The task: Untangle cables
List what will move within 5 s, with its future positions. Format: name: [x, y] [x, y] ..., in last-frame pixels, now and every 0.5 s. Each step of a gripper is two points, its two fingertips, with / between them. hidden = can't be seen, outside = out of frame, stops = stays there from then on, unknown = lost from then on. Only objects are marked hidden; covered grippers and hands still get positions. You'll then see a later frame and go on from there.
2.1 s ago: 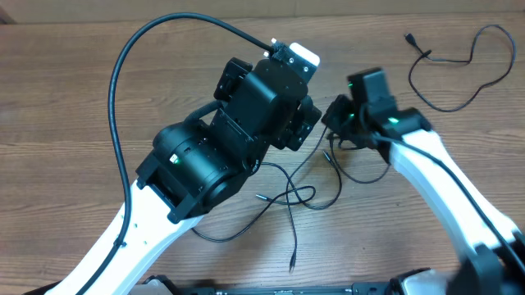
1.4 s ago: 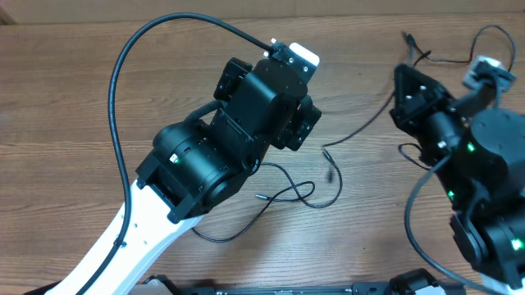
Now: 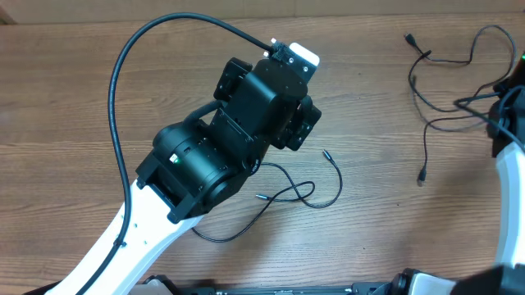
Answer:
black cable with black plugs: [455, 123] [460, 126] [469, 126] [468, 121] [465, 118] [462, 115] stops
robot's right gripper: outside outside outside outside outside [430, 75]/[441, 98] [312, 139]/[341, 136] [283, 166]/[309, 151] [263, 201]/[281, 173] [250, 221]/[259, 185] [245, 231]/[250, 199]

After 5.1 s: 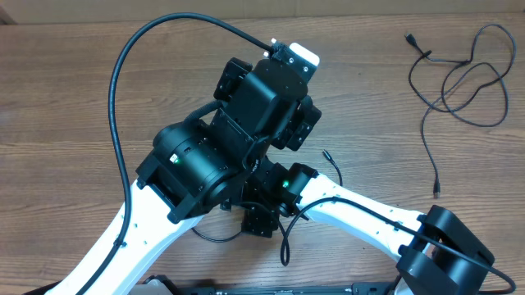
black cable with silver plugs: [276, 195] [276, 195] [277, 192] [291, 183] [340, 183] [391, 168] [436, 149] [462, 143] [477, 140] stops
robot's right gripper: [247, 230]/[251, 199] [256, 233]/[254, 199] [260, 225]/[258, 213] [259, 200]/[259, 200] [324, 146]/[324, 146] [399, 102]/[399, 102] [509, 87]/[509, 87] outside outside outside outside

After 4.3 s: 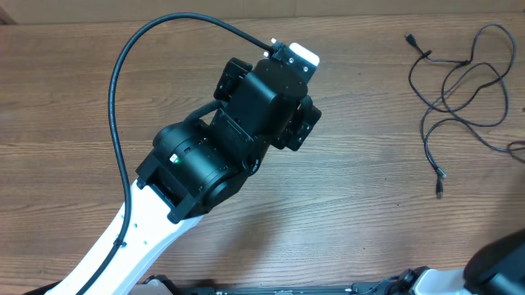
robot's right gripper: outside outside [518, 81]/outside [413, 58]/[448, 68] [355, 62]/[390, 64] stops

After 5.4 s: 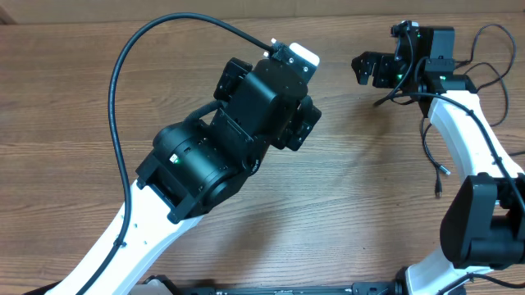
robot's left gripper: [252, 71]/[303, 102] [252, 71]/[303, 102] [249, 76]/[300, 107] [259, 102]/[302, 130] [223, 123]/[266, 146] [195, 144]/[236, 165] [178, 162]/[218, 176] [168, 169]/[209, 180] [166, 169]/[208, 179] [156, 169]/[198, 175] [139, 172]/[184, 172]

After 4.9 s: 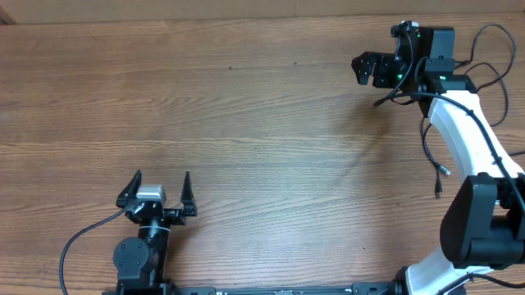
robot's right gripper: [355, 63]/[390, 64] [355, 63]/[390, 65] [355, 63]/[390, 64] [355, 63]/[390, 65] [364, 50]/[402, 50] [357, 70]/[397, 68] [361, 131]/[401, 126] [364, 155]/[406, 148] [369, 167]/[411, 160] stops

